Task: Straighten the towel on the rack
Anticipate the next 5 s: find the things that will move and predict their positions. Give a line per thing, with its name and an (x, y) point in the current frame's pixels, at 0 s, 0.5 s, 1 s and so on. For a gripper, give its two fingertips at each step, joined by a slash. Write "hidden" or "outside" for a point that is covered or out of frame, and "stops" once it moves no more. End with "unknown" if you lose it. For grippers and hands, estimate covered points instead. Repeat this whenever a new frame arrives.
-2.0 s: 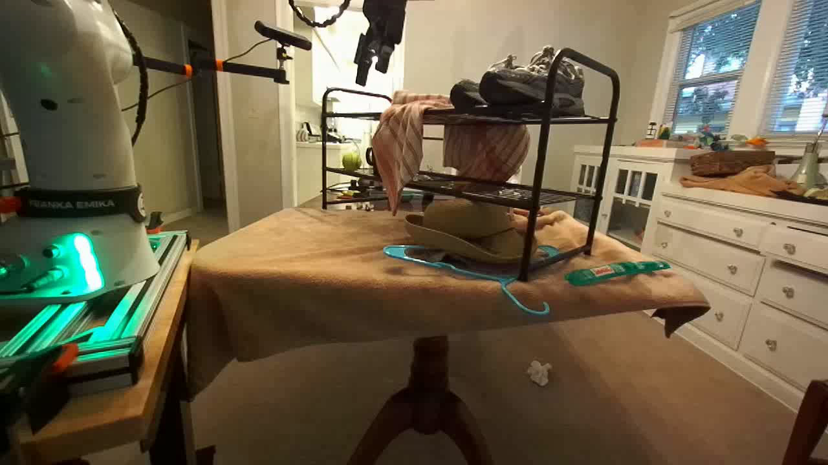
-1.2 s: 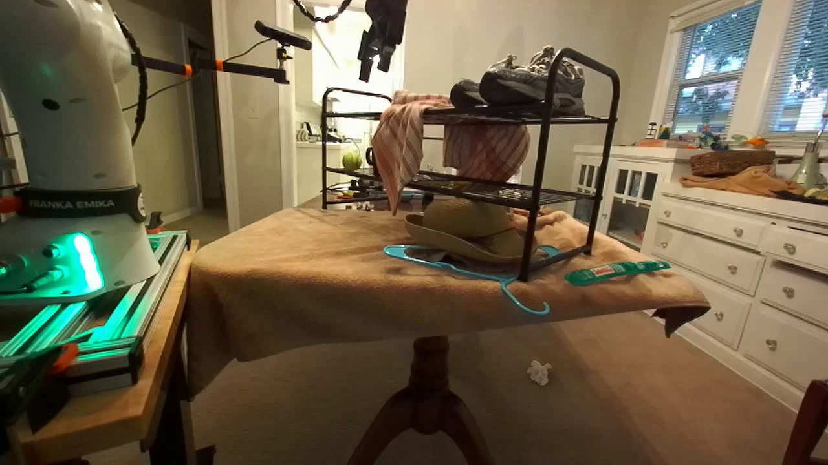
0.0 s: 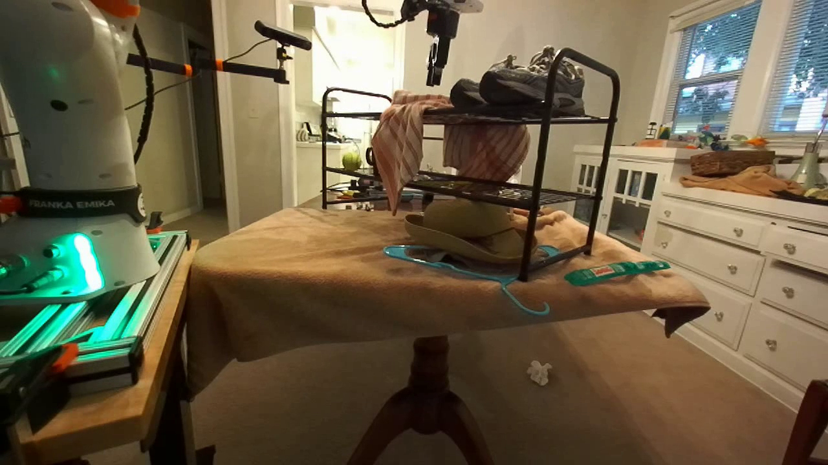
pink striped towel: (440, 136) (440, 136) (440, 136) (438, 130) (435, 128) (432, 127) (429, 125) (425, 125) (422, 129) (421, 133) (420, 136)
gripper: (435, 86)/(429, 87) (432, 105)/(429, 104) (431, 105)/(431, 105) (430, 81)/(430, 81) (419, 59)/(418, 59) (406, 56)/(405, 56) (404, 63)/(403, 63) (395, 65)/(394, 65) (382, 74)/(381, 75) (383, 77)/(377, 78) (435, 60)/(409, 66)

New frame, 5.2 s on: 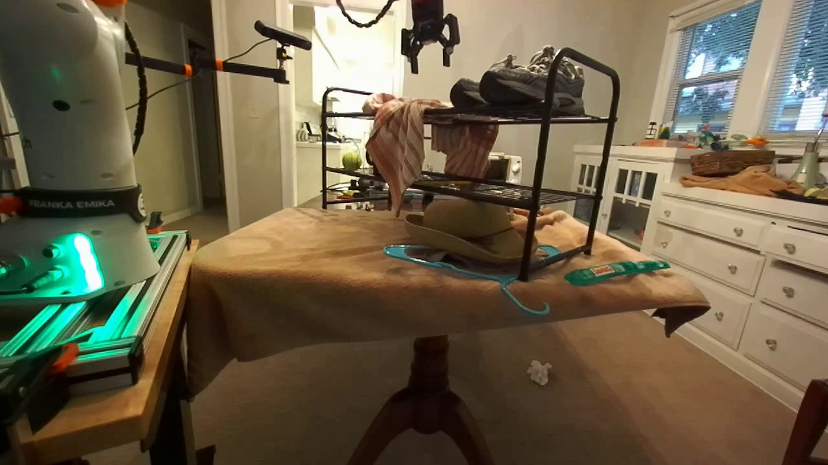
pink striped towel: (420, 137) (420, 137) (420, 137) (420, 137) (420, 137) (420, 137) (420, 137) (420, 133) (413, 125) (397, 114) (389, 119)
gripper: (445, 68)/(416, 75) (435, 79)/(416, 82) (434, 72)/(423, 75) (438, 76)/(428, 80) (438, 91)/(427, 95) (441, 97)/(429, 102) (446, 103)/(438, 108) (447, 102)/(447, 102) (427, 75)/(427, 75) (391, 62)/(391, 62) (361, 67)/(360, 66)

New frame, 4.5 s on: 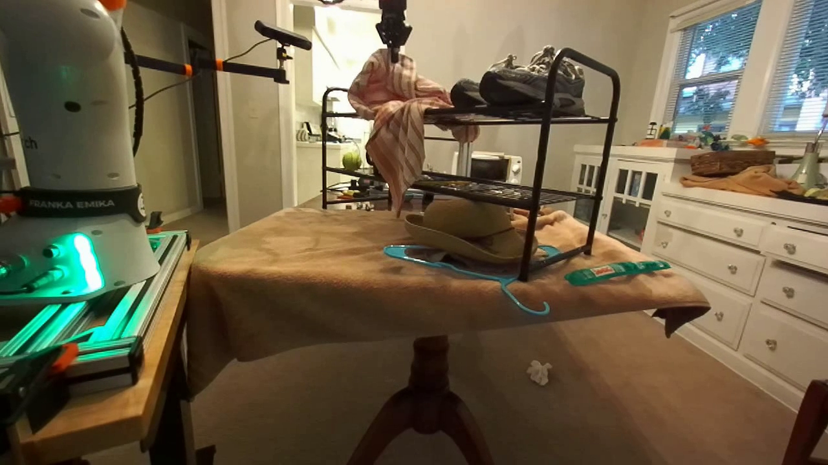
pink striped towel: (397, 114) (390, 119) (386, 123) (386, 126) (385, 127) stops
gripper: (394, 63)/(393, 62) (363, 66)/(362, 66) (351, 78)/(350, 78) (346, 92)/(345, 91) (343, 101)/(342, 101) (338, 107)/(337, 107) (357, 103)/(340, 101) (387, 83)/(362, 81) (403, 75)/(380, 77) (400, 69)/(377, 74) (398, 80)/(379, 89)

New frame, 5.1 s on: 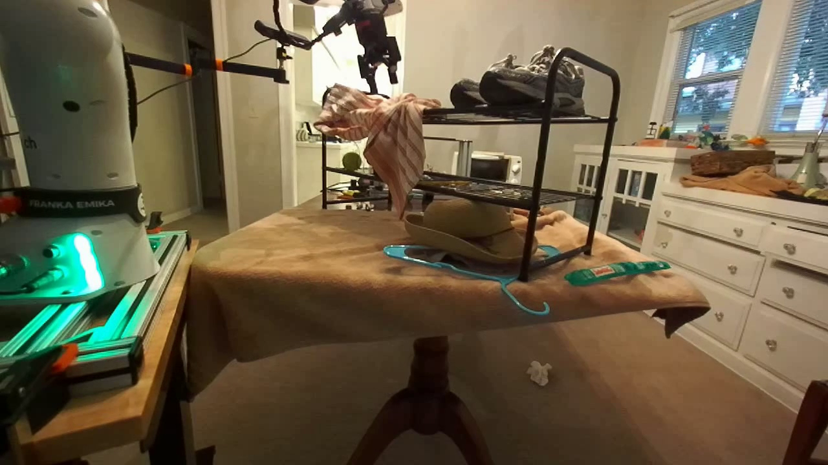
pink striped towel: (379, 129) (379, 129) (379, 129) (379, 129) (379, 129) (379, 129) (379, 129) (379, 129) (380, 129) (380, 125) (379, 109)
gripper: (394, 85)/(375, 94) (390, 89)/(374, 102) (388, 94)/(372, 109) (370, 110)/(354, 125) (359, 122)/(346, 140) (355, 132)/(351, 151) (364, 138)/(366, 154) (378, 150)/(380, 158) (383, 154)/(383, 155) (393, 126)/(393, 126) (406, 71)/(406, 72)

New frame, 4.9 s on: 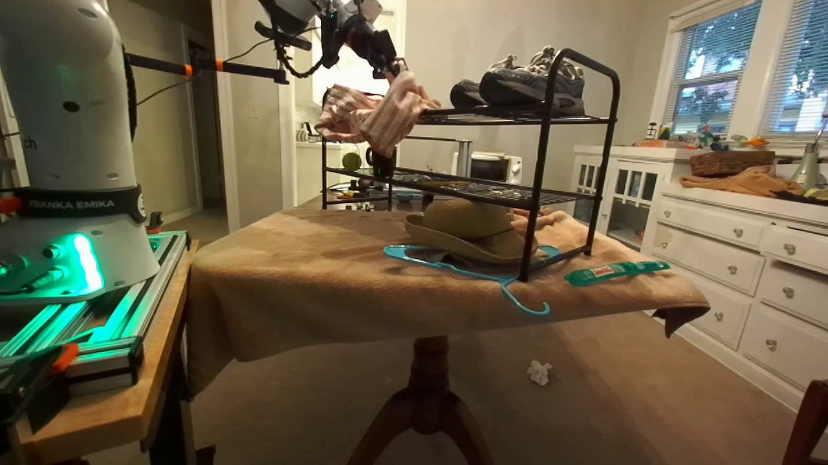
pink striped towel: (378, 111) (384, 95) (389, 98) (393, 102) (393, 106) stops
gripper: (402, 79)/(402, 80) (433, 43)/(432, 44) (465, 53)/(465, 54) (488, 61)/(488, 62) (503, 75)/(503, 76) (507, 74)/(502, 84) (491, 44)/(475, 69) (451, 44)/(429, 61) (430, 76)/(404, 81) (418, 99)/(396, 96) (405, 110)/(398, 108)

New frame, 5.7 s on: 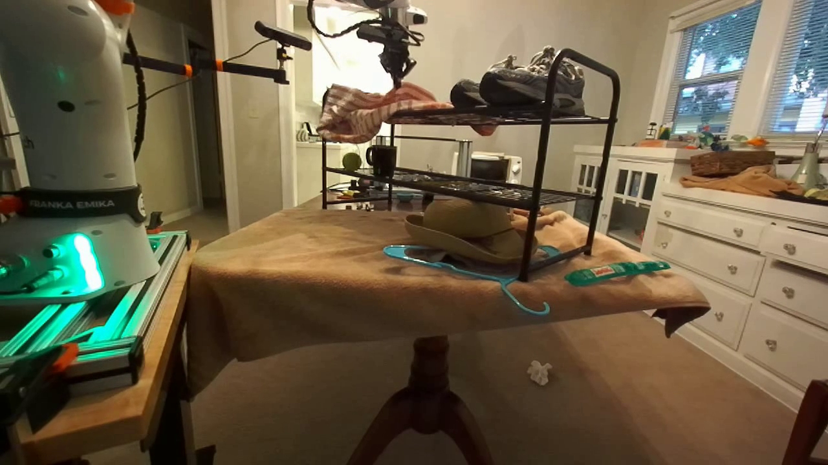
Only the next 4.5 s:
gripper: (397, 89)/(397, 89) (397, 63)/(396, 62) (388, 70)/(388, 70) (385, 78)/(385, 78) (383, 80)/(383, 80) (387, 78)/(387, 78) (396, 75)/(395, 75) (401, 72)/(400, 72) (408, 70)/(394, 73) (424, 72)/(402, 81)

